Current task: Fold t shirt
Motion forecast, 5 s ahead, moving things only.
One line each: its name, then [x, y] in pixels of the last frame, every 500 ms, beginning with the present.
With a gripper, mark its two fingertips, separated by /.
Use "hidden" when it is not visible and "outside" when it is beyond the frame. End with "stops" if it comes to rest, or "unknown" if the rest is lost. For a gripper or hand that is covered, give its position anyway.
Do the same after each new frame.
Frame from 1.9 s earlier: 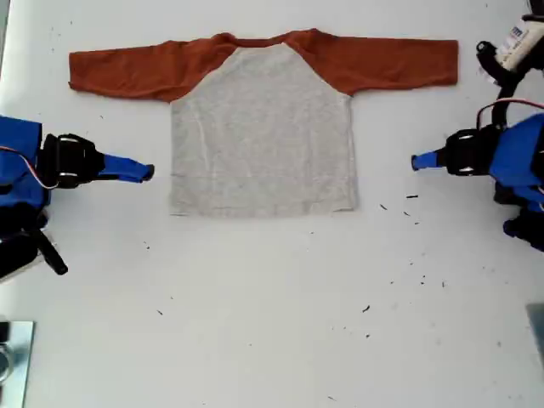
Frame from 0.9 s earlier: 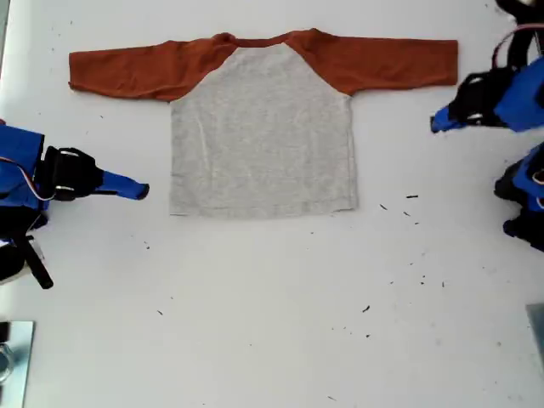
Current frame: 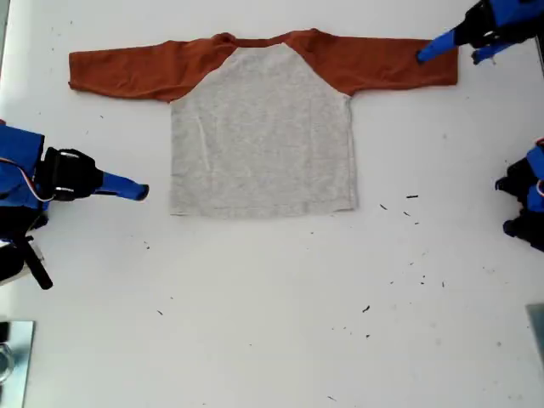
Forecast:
gray shirt with rust sleeves: [263, 116] [268, 114] [279, 113] [274, 115] [263, 120] stops
left gripper: [148, 190]/[143, 196] [148, 190]/[143, 196] [148, 188]/[143, 195] [148, 188]/[143, 195] [148, 188]/[143, 195] [148, 185]/[143, 191] [133, 164]/[127, 170] [120, 86]/[92, 101] [117, 54]/[82, 67] [111, 68]/[101, 72] [128, 43]/[122, 49]
right gripper: [418, 59]/[474, 59] [433, 56]/[442, 59] [447, 38]/[451, 41] [389, 60]/[395, 64] [305, 97]/[314, 102] [388, 139]/[393, 145] [415, 156]/[417, 162] [413, 160]/[416, 166] [413, 162]/[415, 168] stops

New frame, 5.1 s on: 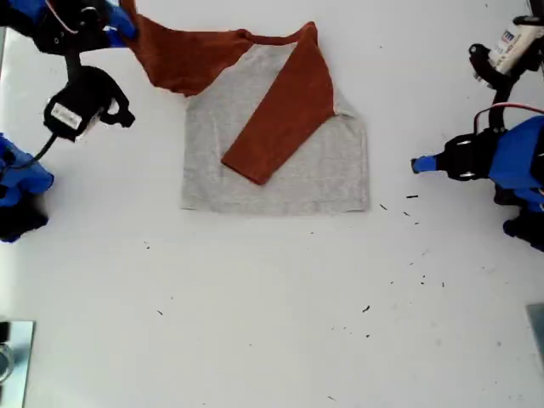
gray shirt with rust sleeves: [261, 119] [274, 130] [275, 131] [275, 131] [275, 131] [275, 131] [277, 149] [281, 190] [276, 163] [278, 136] [278, 136]
left gripper: [134, 34]/[128, 42] [311, 123]/[274, 126] [192, 128]/[178, 134] [173, 144]/[159, 148] [199, 166]/[174, 166] [221, 187]/[190, 184] [210, 205]/[205, 207] [217, 249]/[212, 253] [213, 190]/[203, 196] [201, 87]/[159, 107] [172, 140]/[149, 154]
right gripper: [412, 164]/[415, 170] [412, 164]/[415, 170] [412, 164]/[415, 170] [390, 173]/[400, 175] [359, 186]/[381, 182] [331, 198]/[359, 190] [341, 209]/[346, 211] [367, 229]/[371, 234] [348, 155]/[356, 162] [358, 41]/[390, 61] [378, 102]/[408, 115]

